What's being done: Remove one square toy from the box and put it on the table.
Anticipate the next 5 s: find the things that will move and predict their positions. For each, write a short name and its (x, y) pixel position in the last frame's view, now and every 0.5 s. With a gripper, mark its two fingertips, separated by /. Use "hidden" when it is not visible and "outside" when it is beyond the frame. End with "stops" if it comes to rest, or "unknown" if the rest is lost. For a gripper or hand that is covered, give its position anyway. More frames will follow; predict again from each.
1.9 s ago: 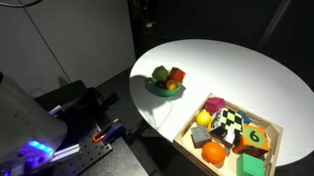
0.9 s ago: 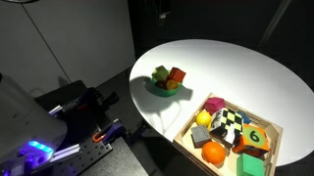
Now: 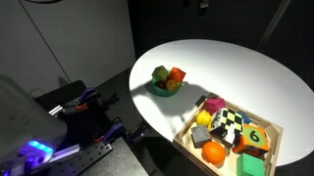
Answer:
gripper: (200, 17)/(187, 8) (209, 31)/(195, 21) (221, 48)/(206, 37) (232, 64)/(215, 51) (233, 65)/(216, 52) (231, 76)/(215, 62) (232, 92)/(217, 77) (235, 107)/(220, 90) (238, 116)/(226, 97) (239, 122)/(229, 101) (236, 129)/(227, 108)

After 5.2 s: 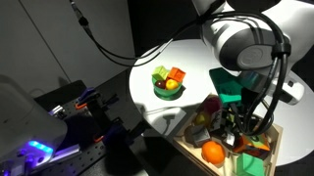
black and yellow checkered soft cube: (226, 128) (228, 121) (230, 114) (224, 98) (218, 81) (212, 73) (204, 74) (187, 78) stops
gripper: (234, 132)/(226, 111) (235, 128)/(229, 116) (238, 114)/(235, 109) (237, 90)/(236, 87) (225, 73)/(224, 71) (214, 68)/(213, 66) (213, 70)/(210, 63) (218, 71)/(211, 59) (220, 70)/(212, 56) (216, 69)/(205, 55) (213, 63)/(197, 52)

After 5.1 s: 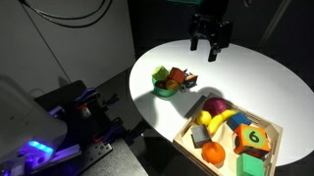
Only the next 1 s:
gripper: (211, 61)/(195, 51) (192, 57)/(175, 48) (175, 52)/(157, 45)

